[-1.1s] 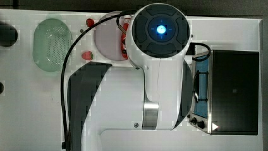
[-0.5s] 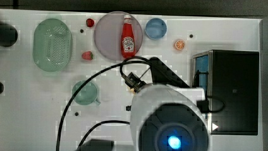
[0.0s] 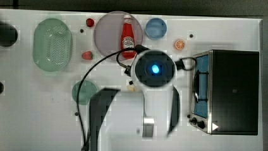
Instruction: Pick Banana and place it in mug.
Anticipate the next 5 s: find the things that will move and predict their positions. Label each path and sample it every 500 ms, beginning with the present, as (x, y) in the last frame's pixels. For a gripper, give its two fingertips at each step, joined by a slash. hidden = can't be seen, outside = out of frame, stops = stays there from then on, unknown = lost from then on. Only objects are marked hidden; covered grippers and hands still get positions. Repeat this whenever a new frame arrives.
peeled yellow toy banana: (137, 87) hidden hidden hidden hidden (151, 82) hidden (108, 102) (83, 104) (85, 98) hidden
gripper: (157, 85)/(135, 75) (150, 84)/(130, 86) (146, 85)/(130, 89) (144, 87)/(132, 92) (144, 90)/(139, 92) (151, 83)/(143, 85) (149, 79)/(139, 81) (107, 91)/(97, 91) (79, 96)/(71, 94) (83, 96)/(73, 93) (91, 100)/(73, 94)

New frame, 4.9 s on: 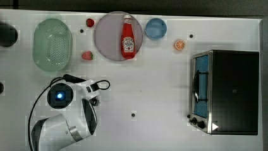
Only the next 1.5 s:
gripper: (92, 101)/(75, 95) (88, 91)/(68, 84) (125, 85)/(103, 69) (175, 99)/(155, 76)

